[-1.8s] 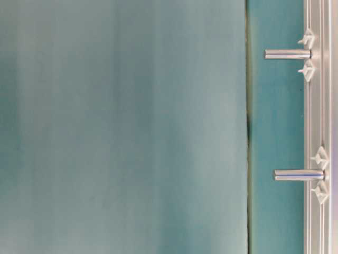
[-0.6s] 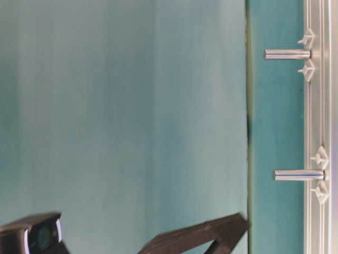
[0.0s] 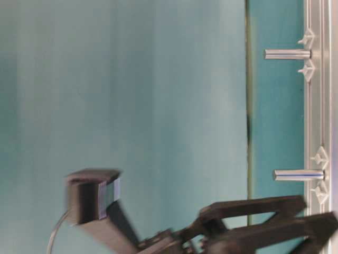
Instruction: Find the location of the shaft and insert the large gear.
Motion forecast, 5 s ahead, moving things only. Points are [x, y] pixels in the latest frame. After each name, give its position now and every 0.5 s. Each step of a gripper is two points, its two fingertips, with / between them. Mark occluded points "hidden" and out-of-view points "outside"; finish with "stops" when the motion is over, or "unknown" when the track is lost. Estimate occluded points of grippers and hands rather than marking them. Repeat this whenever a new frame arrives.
large blue gear: hidden hidden hidden hidden hidden hidden hidden [337, 175] [276, 148] [234, 106] [243, 61]
robot's left gripper: [281, 182]/[313, 200] [326, 166]/outside outside outside outside outside outside outside [244, 120]/[268, 130] [177, 78]/[192, 78] [201, 41]/[222, 34]

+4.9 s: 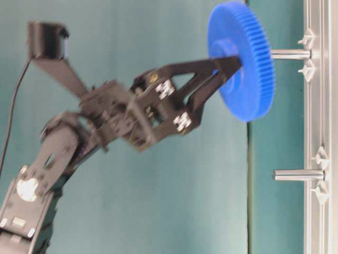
large blue gear: [241, 61] [254, 56] [267, 51] [266, 51] [265, 51] [264, 51] [264, 52] [265, 53] [269, 53] [284, 53] [299, 53]
robot's left gripper: [200, 46]/[220, 39] [218, 36]/[241, 29] [225, 34]/[250, 27] [226, 39]/[249, 34] [228, 34]/[251, 29] [233, 52]/[256, 50] [233, 60]/[255, 59] [234, 63]/[256, 62] [224, 56]/[249, 54] [237, 45]/[265, 43] [238, 44]/[266, 42]

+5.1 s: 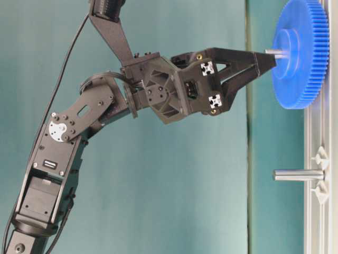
robot's left gripper: [238, 45]/[265, 41] [237, 56]/[263, 51] [209, 81]/[224, 68] [172, 116]/[174, 103] [155, 132]/[153, 123] [143, 158]/[137, 159] [123, 192]/[111, 204] [116, 233]/outside outside outside outside

